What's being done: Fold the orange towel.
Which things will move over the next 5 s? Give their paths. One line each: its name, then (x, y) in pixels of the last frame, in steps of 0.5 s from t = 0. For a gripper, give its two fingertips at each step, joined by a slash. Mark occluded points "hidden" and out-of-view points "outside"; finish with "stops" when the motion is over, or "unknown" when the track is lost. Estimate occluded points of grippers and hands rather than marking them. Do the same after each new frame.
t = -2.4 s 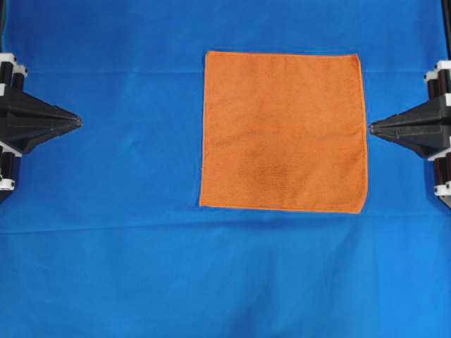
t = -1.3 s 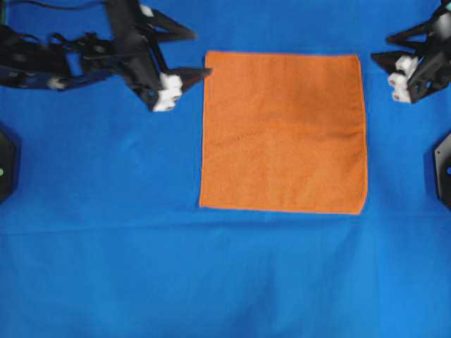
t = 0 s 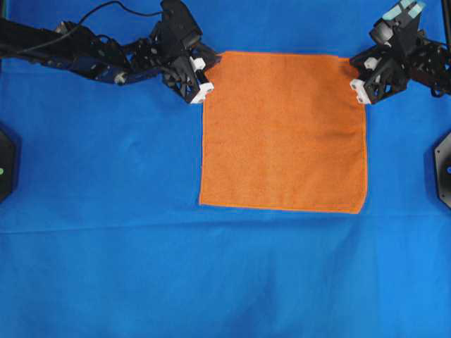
orange towel: (284, 132) (284, 128) (283, 146) (283, 166) (283, 169) (283, 171) (283, 171) (282, 173) (282, 173) (283, 173) (284, 168)
robot's left gripper: (221, 59)/(222, 61) (220, 52)/(222, 54) (217, 87)/(218, 90) (218, 168)/(218, 171) (209, 187)/(209, 190) (209, 188)/(209, 193) (207, 162)/(207, 191) (213, 131)/(214, 161) (212, 124)/(216, 151) (216, 132)/(218, 149) (216, 142)/(216, 145)
robot's right gripper: (349, 64)/(357, 56) (355, 53)/(364, 44) (358, 92)/(365, 83) (367, 155)/(371, 145) (366, 194)/(369, 183) (362, 204)/(366, 193) (357, 213)/(364, 179) (355, 165)/(367, 130) (350, 155)/(364, 124) (351, 151)/(360, 130) (352, 147)/(357, 135)

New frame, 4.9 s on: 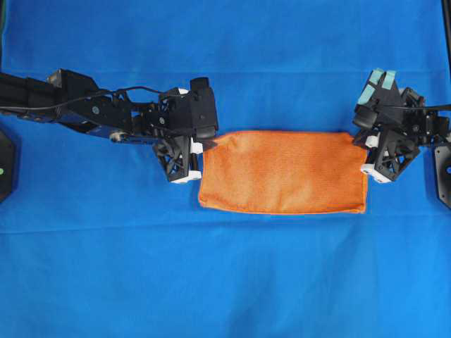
orange towel: (283, 173) (288, 152) (291, 136) (299, 136) (292, 125) (313, 123) (333, 125) (311, 132) (287, 137) (281, 139) (272, 143)
robot's left gripper: (216, 142)/(216, 145) (214, 130)/(215, 133) (213, 123)/(213, 127) (248, 172)/(248, 176) (295, 196)/(295, 200) (308, 197)/(307, 201) (359, 204)/(359, 208) (307, 206)/(307, 210) (261, 208)/(261, 212) (262, 208)/(262, 213) (256, 191)/(254, 230)
robot's right gripper: (352, 147)/(357, 136) (360, 133)/(365, 121) (373, 120)/(379, 108) (350, 76)/(358, 64) (295, 35)/(303, 23) (289, 30)/(297, 17) (335, 35)/(343, 23) (296, 47)/(303, 35) (262, 57)/(268, 46) (258, 60)/(264, 47) (251, 78)/(266, 42)

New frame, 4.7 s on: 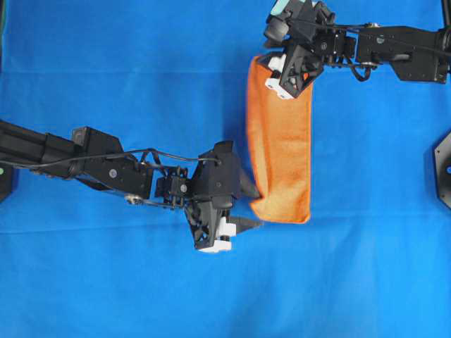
orange towel: (280, 139) (268, 144) (268, 141) (268, 140) (268, 140) (268, 140) (268, 139) (267, 134) (269, 130) (270, 139) (271, 148)
robot's left gripper: (262, 199)/(262, 225) (242, 186)/(240, 226) (186, 143)/(186, 183) (156, 106)/(159, 144) (175, 97)/(180, 135) (220, 49)/(233, 81) (234, 52)/(247, 79) (242, 66)/(243, 69) (242, 55)/(243, 58) (240, 51)/(242, 54) (239, 96)/(240, 99)
robot's right gripper: (254, 67)/(269, 37) (255, 80)/(270, 43) (306, 95)/(321, 54) (343, 122)/(355, 83) (340, 110)/(355, 73) (312, 80)/(333, 50) (299, 88)/(317, 61) (300, 81)/(306, 71) (293, 60)/(300, 49) (298, 56)/(305, 44) (307, 99)/(313, 86)

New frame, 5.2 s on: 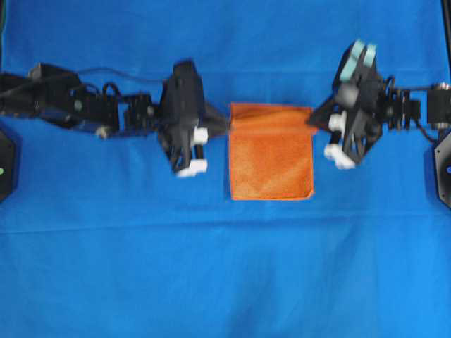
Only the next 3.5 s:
orange towel: (271, 151) (271, 161) stops
robot's left gripper: (233, 131)/(234, 134) (233, 177)/(232, 180) (233, 175)/(233, 179) (223, 155)/(221, 189) (157, 128)/(155, 166) (92, 123)/(89, 161) (78, 126)/(74, 163) (77, 126)/(74, 163)
robot's right gripper: (309, 130)/(314, 117) (310, 174)/(314, 161) (304, 184)/(311, 162) (306, 194)/(314, 156) (354, 161)/(359, 116) (390, 158)/(393, 114) (387, 162)/(388, 119) (387, 162)/(389, 119)

